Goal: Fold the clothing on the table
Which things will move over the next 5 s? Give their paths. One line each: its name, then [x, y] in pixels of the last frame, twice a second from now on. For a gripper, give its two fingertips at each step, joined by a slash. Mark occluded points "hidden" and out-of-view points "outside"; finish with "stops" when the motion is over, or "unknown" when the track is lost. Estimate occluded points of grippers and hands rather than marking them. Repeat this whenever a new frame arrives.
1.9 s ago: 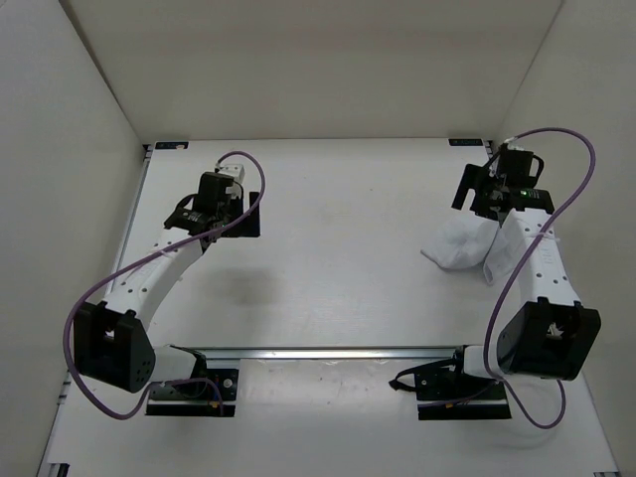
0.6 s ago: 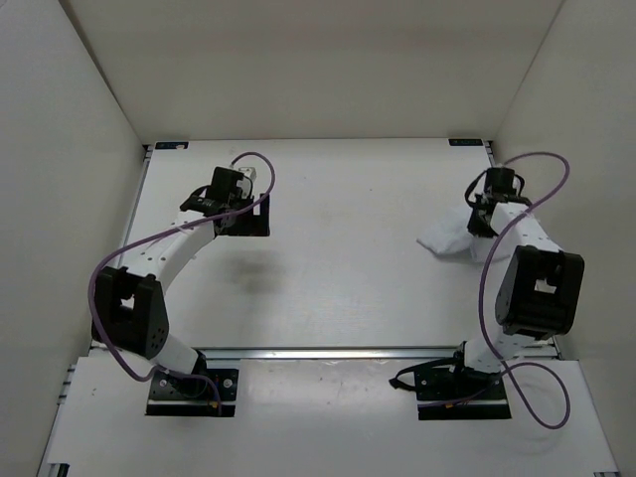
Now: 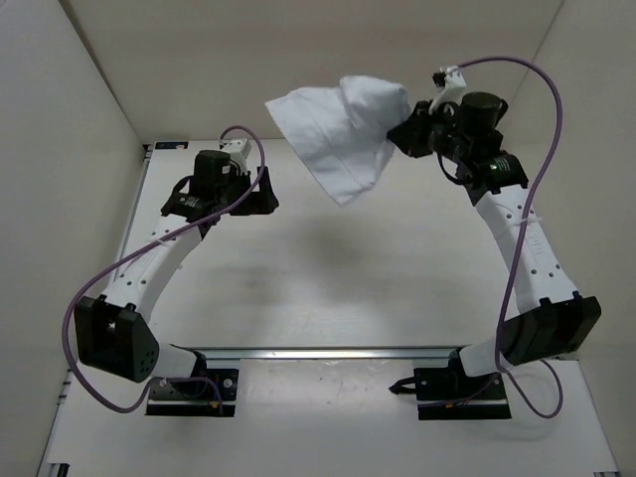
white cloth garment: [340, 132] [357, 266] [358, 268] [355, 269] [334, 272] [314, 274] [305, 275] [314, 272] [312, 271] [311, 247] [308, 247]
robot's left gripper: [248, 201]/[279, 200] [258, 218]/[288, 217] [294, 274]/[323, 276] [298, 276]/[325, 278] [296, 274]/[323, 275] [289, 283]/[317, 283] [258, 291]/[289, 282] [250, 299]/[277, 288] [264, 290]/[268, 288] [262, 241]/[290, 231] [256, 284]/[284, 275]
robot's right gripper: [388, 138]/[389, 138] [376, 240]/[401, 242] [408, 266]/[434, 268] [424, 270]/[445, 272] [429, 269]/[432, 269] [380, 268]/[381, 268] [365, 272]/[366, 272] [372, 272]/[372, 272] [372, 271]/[372, 272] [365, 273]/[365, 274] [359, 274]/[360, 274]

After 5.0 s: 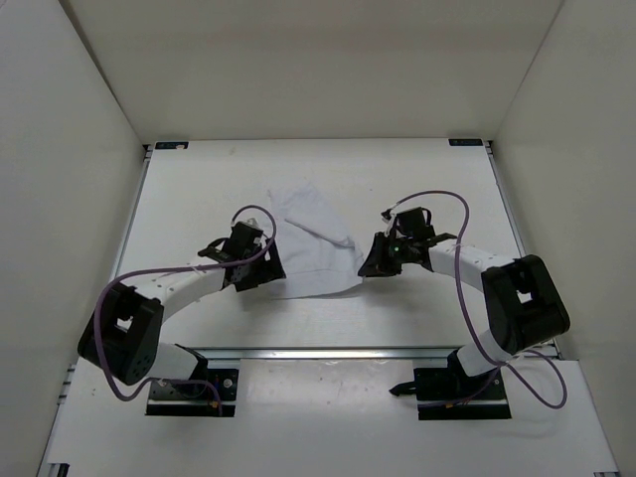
white cloth garment: [308, 247] [307, 247] [327, 151] [333, 198] [325, 192] [325, 195] [328, 246] [321, 249] stops
robot's left gripper: [256, 284]/[284, 275] [269, 285]/[269, 285] [284, 149]/[284, 149] [287, 202]/[287, 202] [276, 244]/[276, 244] [276, 162]/[276, 162] [278, 279]/[278, 279] [268, 273]/[268, 273] [268, 291]/[268, 291] [263, 298]/[276, 296] [256, 303]/[272, 299]
robot's right gripper: [359, 274]/[360, 275] [358, 275]/[358, 275] [382, 137]/[383, 137] [397, 219]/[397, 219] [385, 258]/[385, 258] [404, 186]/[405, 186] [392, 273]/[392, 274] [382, 270]/[398, 275] [364, 269]/[380, 271] [367, 295]/[380, 296] [373, 300]/[373, 300]

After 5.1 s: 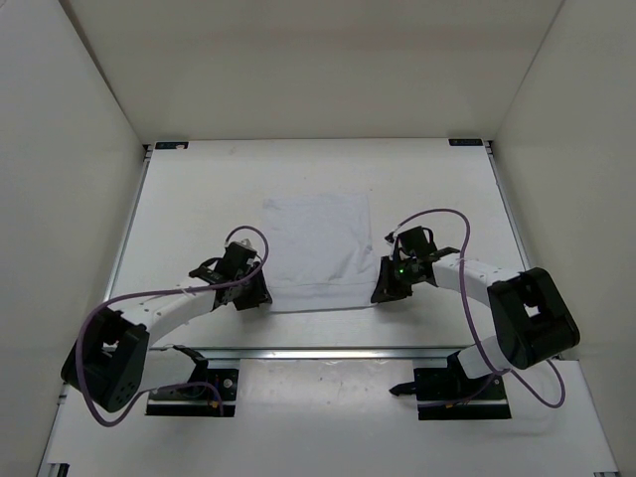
white cloth garment: [319, 253] [319, 253] [330, 171] [336, 194] [330, 217] [324, 141] [332, 243] [315, 242] [313, 223] stops
robot's left gripper: [256, 304]/[271, 299] [269, 299]/[269, 299] [281, 176]/[281, 176] [277, 196]/[277, 196] [278, 220]/[278, 220] [263, 123]/[263, 123] [270, 300]/[270, 300] [257, 259]/[257, 259] [256, 224]/[268, 221] [249, 212]/[263, 207] [277, 241]/[277, 241]
robot's right gripper: [373, 300]/[373, 300] [376, 297]/[376, 297] [389, 170]/[389, 170] [406, 209]/[406, 209] [391, 226]/[391, 226] [403, 135]/[403, 135] [393, 289]/[393, 289] [377, 242]/[377, 242] [360, 200]/[366, 200] [367, 196]/[369, 196] [358, 218]/[358, 218]

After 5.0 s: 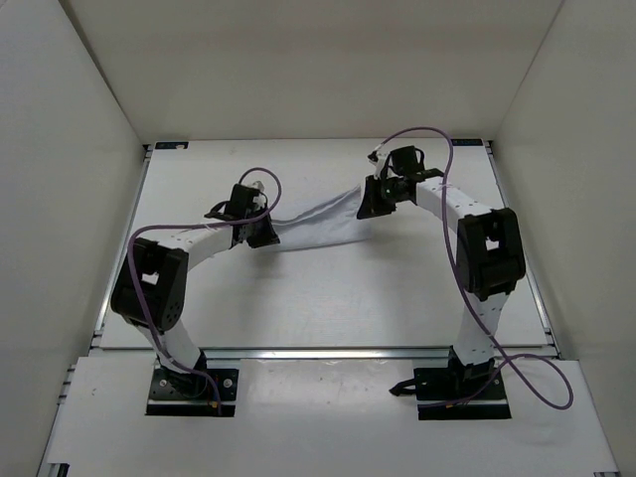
white cloth garment: [314, 222] [314, 220] [314, 220] [305, 219] [303, 220] [312, 228] [322, 237] [331, 244] [338, 247] [343, 248] [346, 247]
robot's left gripper: [277, 241]/[277, 241] [277, 217]/[277, 217] [264, 215]/[280, 207] [278, 226]/[278, 226] [279, 235]/[279, 235] [281, 240]/[281, 240] [285, 246]/[285, 246] [305, 256]/[305, 256] [322, 262]/[322, 262] [310, 263]/[310, 263] [291, 248]/[294, 248]
robot's right gripper: [358, 218]/[358, 218] [356, 207]/[356, 207] [363, 220]/[370, 221] [350, 196]/[350, 196] [337, 222]/[337, 222] [372, 243]/[372, 243] [377, 271]/[387, 273] [374, 221]/[374, 221] [356, 248]/[356, 248] [376, 261]/[376, 261] [396, 244]/[410, 248]

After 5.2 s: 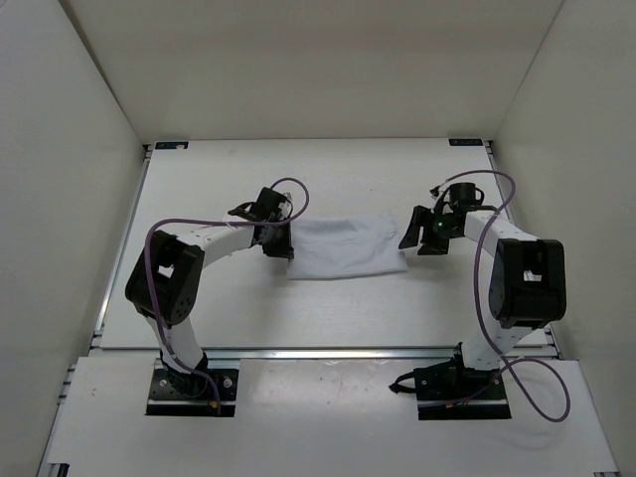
robot's left gripper: [289, 256]/[292, 256] [287, 259]/[288, 259] [299, 258]/[300, 258] [324, 256]/[324, 256] [322, 256]/[322, 255] [298, 249]/[304, 247] [304, 236]/[305, 236] [301, 250]/[302, 250] [306, 261]/[307, 260] [280, 254]/[303, 251] [249, 221]/[281, 221]
robot's right gripper: [400, 247]/[415, 252] [395, 256]/[401, 258] [395, 250]/[395, 250] [350, 223]/[350, 223] [335, 255]/[340, 254] [351, 228]/[351, 228] [341, 270]/[341, 270] [330, 261]/[330, 261] [313, 254]/[313, 254] [319, 227]/[334, 225] [386, 221]/[415, 222]

